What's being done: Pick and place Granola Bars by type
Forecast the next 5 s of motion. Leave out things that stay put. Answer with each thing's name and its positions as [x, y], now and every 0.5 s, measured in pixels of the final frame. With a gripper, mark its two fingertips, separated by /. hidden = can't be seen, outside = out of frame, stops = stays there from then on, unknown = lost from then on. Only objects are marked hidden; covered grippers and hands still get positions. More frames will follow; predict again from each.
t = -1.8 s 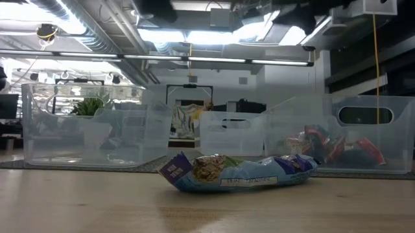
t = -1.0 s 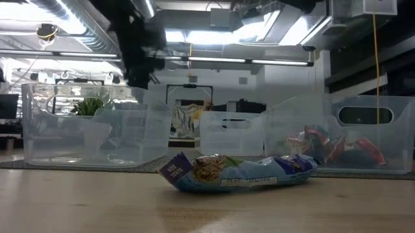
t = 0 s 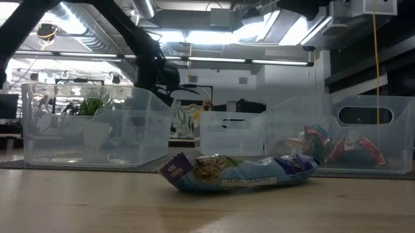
silver-wrapped granola bar: hidden hidden hidden [156, 110] hidden hidden [215, 15] [224, 63] [228, 110] [228, 140] [228, 146]
robot's left gripper: [146, 132]/[140, 133] [141, 146]/[135, 147] [140, 145]/[140, 145] [175, 80]/[175, 80] outside outside [226, 0]/outside [223, 77]/[223, 77] [223, 113]/[223, 113] [213, 105]/[216, 103] [157, 92]/[161, 89]
robot's right gripper: outside/[276, 4] outside/[276, 6] outside/[276, 6] outside/[276, 8] outside/[276, 8] outside/[276, 8] outside/[272, 1] outside/[264, 10] outside/[264, 11] outside/[264, 14] [269, 6]/[267, 20]

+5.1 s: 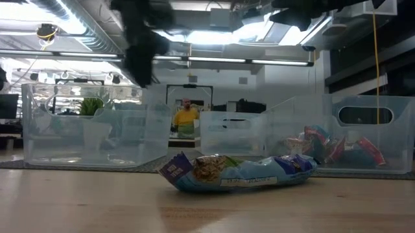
blue granola bar: hidden hidden hidden hidden [122, 144] [124, 116] [127, 80] hidden hidden [112, 23] [106, 54]
robot's left gripper: [145, 88]/[149, 85] [109, 98]/[119, 95] [103, 118]/[114, 117] [99, 136]/[114, 140] [104, 148]/[117, 150] [109, 142]/[110, 142] [142, 67]/[142, 67] outside outside outside [107, 70]/[107, 69]

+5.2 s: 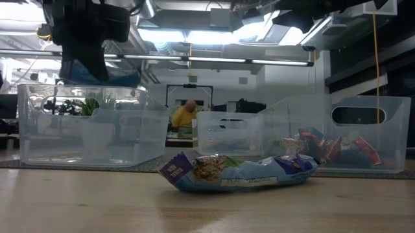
blue granola bar: [102, 75] [101, 142] stops
robot's left gripper: [103, 84]/[103, 81] [95, 92]/[97, 78] outside outside outside outside outside outside [26, 43]/[26, 43] outside outside
robot's right gripper: [274, 8]/[271, 21] [276, 7]/[272, 20] [279, 8]/[272, 21] [279, 9]/[272, 19] [278, 7]/[272, 18] [278, 6]/[271, 17] [276, 1]/[270, 13] stops

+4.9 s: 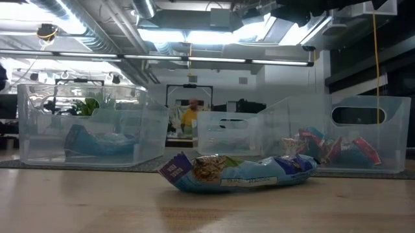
silver and brown granola bar: hidden [211, 41] [220, 78] [226, 105] [226, 124] [227, 143] stops
robot's left gripper: outside [221, 58]/[221, 58] [224, 76]/[224, 76] [228, 109]/[229, 108] [227, 95]/[234, 90] [208, 28]/[215, 22] [201, 16]/[207, 11] [200, 17]/[206, 14] [203, 16]/[207, 13] stops
robot's right gripper: [276, 2]/[270, 14] [276, 2]/[270, 14] [274, 5]/[270, 16] [275, 6]/[270, 17] [273, 23]/[275, 33] [294, 83]/[309, 89] [287, 119]/[303, 125] [293, 134]/[316, 140] [297, 152]/[319, 155] [298, 146]/[299, 147] [294, 127]/[294, 127]

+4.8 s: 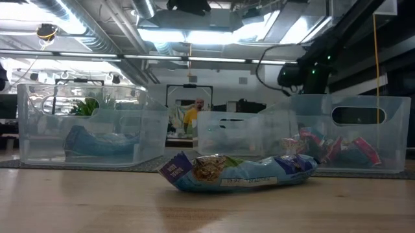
silver-wrapped granola bar: hidden hidden hidden [281, 20] [247, 43] [221, 100] [222, 128] [222, 139] stops
robot's left gripper: [204, 14]/[209, 11] [201, 17]/[206, 14] [200, 17]/[205, 14] [200, 17]/[205, 15] [199, 19]/[204, 16] [198, 19]/[203, 17] [198, 19]/[204, 16] [178, 13]/[181, 7] outside outside [95, 7]/outside
robot's right gripper: [297, 143]/[297, 143] [289, 79]/[289, 79] outside outside [235, 3]/[235, 3] [222, 99]/[223, 99] [223, 101]/[227, 105] [231, 71]/[235, 79] [231, 49]/[237, 57] outside/[222, 13] outside/[239, 7]

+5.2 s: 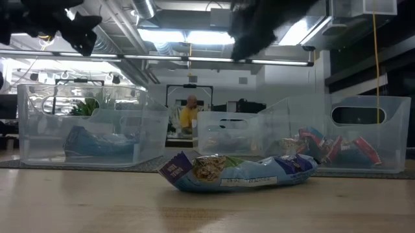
blue and purple granola bar with handwritten label: [239, 173] [236, 173] [220, 168] [232, 121] [200, 65] [172, 20] [164, 19] [160, 19] [159, 17] [157, 15] [156, 14]
robot's left gripper: [100, 19]/[83, 2] [101, 16]/outside [101, 17]/outside [103, 16]/outside [112, 21]/[101, 6] [126, 28]/[117, 11] [140, 15]/outside [154, 14]/outside [151, 26]/[145, 9] [150, 7]/[148, 3] [148, 3]/[147, 0]
robot's right gripper: [252, 36]/[236, 56] [303, 134]/[256, 149] [279, 189]/[251, 179] [265, 135]/[261, 134] [187, 41]/[188, 42] [164, 27]/[165, 29] [149, 28]/[151, 30] [145, 24]/[146, 27] [144, 19]/[146, 21] [144, 18]/[146, 21] [140, 13]/[146, 21]

